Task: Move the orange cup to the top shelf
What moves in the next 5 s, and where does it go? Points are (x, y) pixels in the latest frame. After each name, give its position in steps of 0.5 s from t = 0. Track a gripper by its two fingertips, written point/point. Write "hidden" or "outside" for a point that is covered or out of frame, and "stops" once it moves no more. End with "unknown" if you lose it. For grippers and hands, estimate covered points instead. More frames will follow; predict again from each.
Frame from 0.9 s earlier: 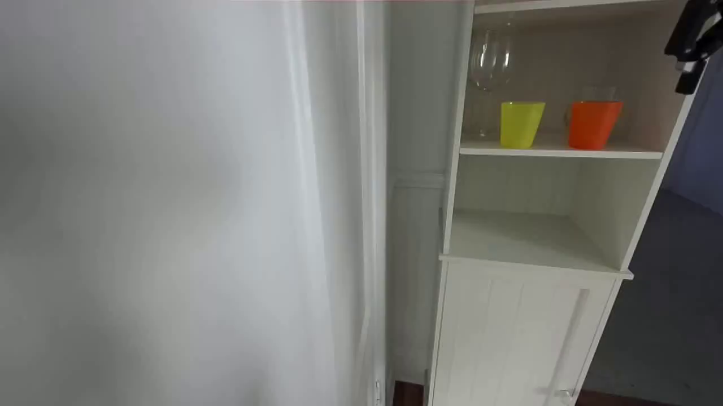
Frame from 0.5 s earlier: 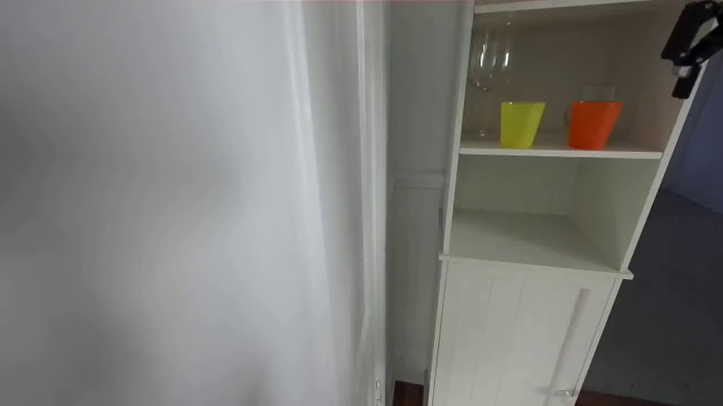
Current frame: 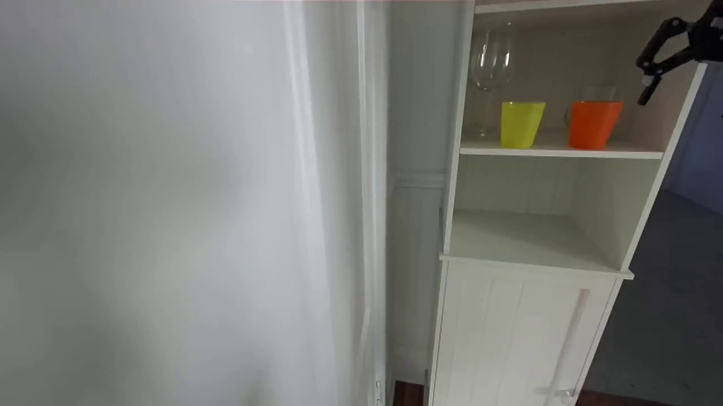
orange cup: (593, 124) (593, 124) (593, 124) (593, 124) (592, 123) (592, 123) (593, 122) (599, 121) (609, 121) (637, 124) (692, 101)
gripper: outside/(644, 106) (680, 112)/(621, 87) (658, 122)/(612, 90) (649, 135)/(606, 104) (643, 134)/(604, 103) (640, 129)/(605, 96) (633, 142)/(598, 111) (621, 145)/(600, 128) (627, 135)/(622, 133) (660, 139)/(657, 137) outside

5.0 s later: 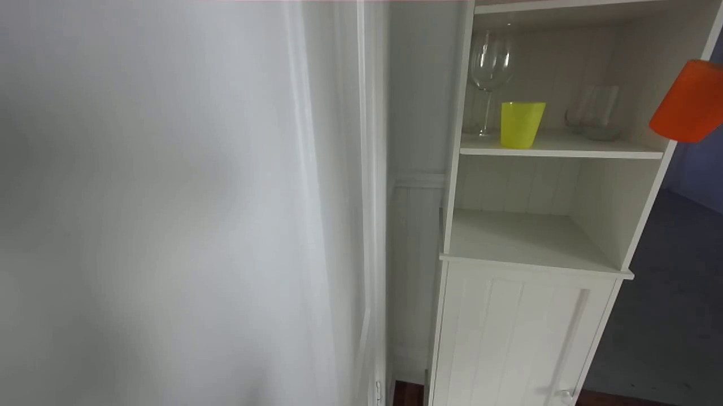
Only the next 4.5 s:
orange cup: (692, 101) (719, 51) (719, 47) hidden hidden hidden hidden hidden hidden hidden

